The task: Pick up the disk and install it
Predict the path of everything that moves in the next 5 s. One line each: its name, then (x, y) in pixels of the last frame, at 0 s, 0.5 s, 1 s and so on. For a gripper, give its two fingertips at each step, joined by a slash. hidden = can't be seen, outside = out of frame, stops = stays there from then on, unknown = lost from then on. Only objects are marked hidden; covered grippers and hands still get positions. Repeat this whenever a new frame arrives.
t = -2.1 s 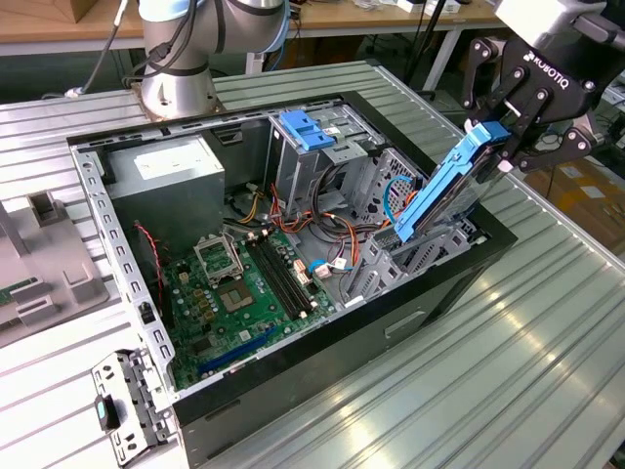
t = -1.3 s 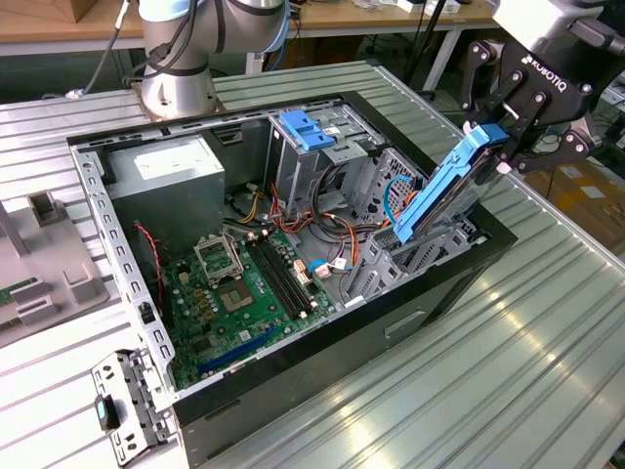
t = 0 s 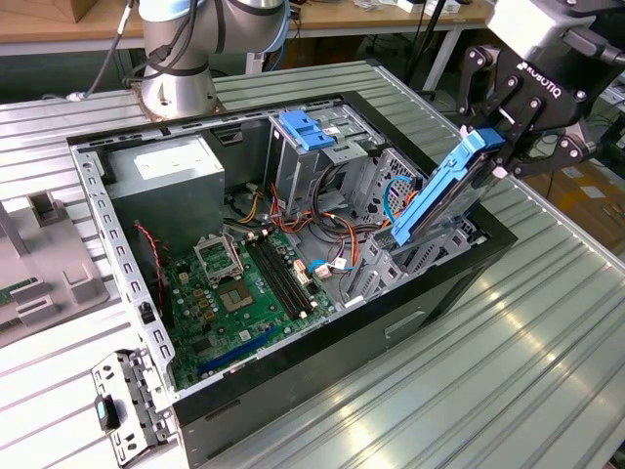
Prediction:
gripper: (462, 160)/(479, 180) (461, 162)/(478, 181) (460, 163)/(477, 183) (459, 165)/(475, 184) (457, 167)/(474, 186) (456, 169)/(472, 189) (455, 171)/(471, 191) (454, 173)/(470, 192) (457, 167)/(474, 186) stops

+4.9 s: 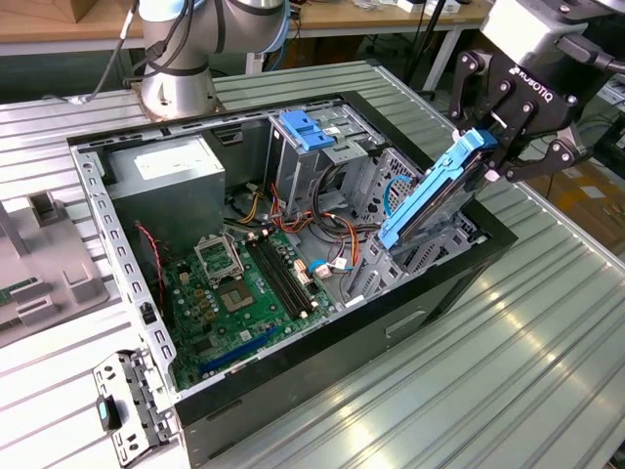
hard disk in blue caddy: (439, 192) (437, 191) (436, 187) (436, 184) (437, 185) (438, 187) (439, 190) (436, 194) (433, 199) (422, 215) (400, 248)
gripper: (457, 163)/(474, 182) (454, 160)/(471, 179) (451, 156)/(468, 175) (452, 154)/(469, 172) (455, 155)/(472, 173) (456, 157)/(472, 175) (456, 160)/(473, 178) (454, 165)/(470, 183) (451, 169)/(467, 187) (446, 177)/(462, 196) (447, 181)/(459, 194)

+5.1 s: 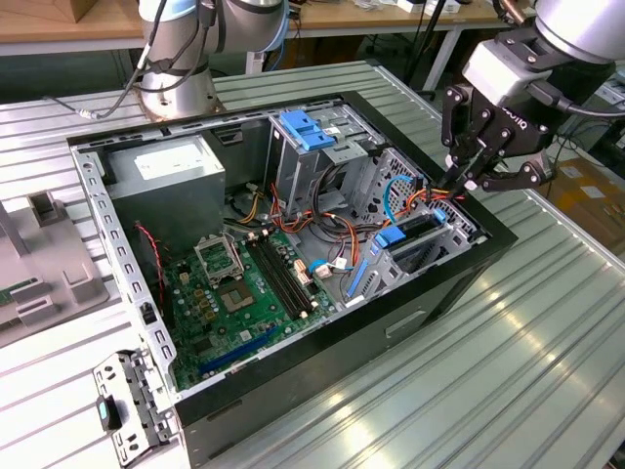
gripper: (447, 181)/(458, 194) (452, 188)/(453, 189) (452, 189)/(452, 190) (455, 188)/(456, 189) (459, 188)/(459, 189) (461, 188)/(462, 189) (465, 189)/(465, 189) stops

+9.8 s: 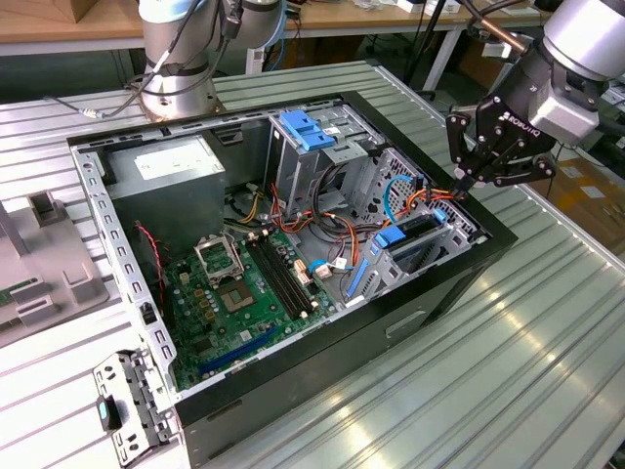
gripper: (457, 189)/(457, 190) (456, 190)/(457, 190) (456, 190)/(456, 191) (456, 191)/(456, 191) (460, 191)/(460, 192) (463, 191)/(464, 191) (463, 191)/(464, 191) (459, 189)/(468, 193) (454, 187)/(473, 195) (450, 185)/(478, 196) (450, 184)/(479, 196)

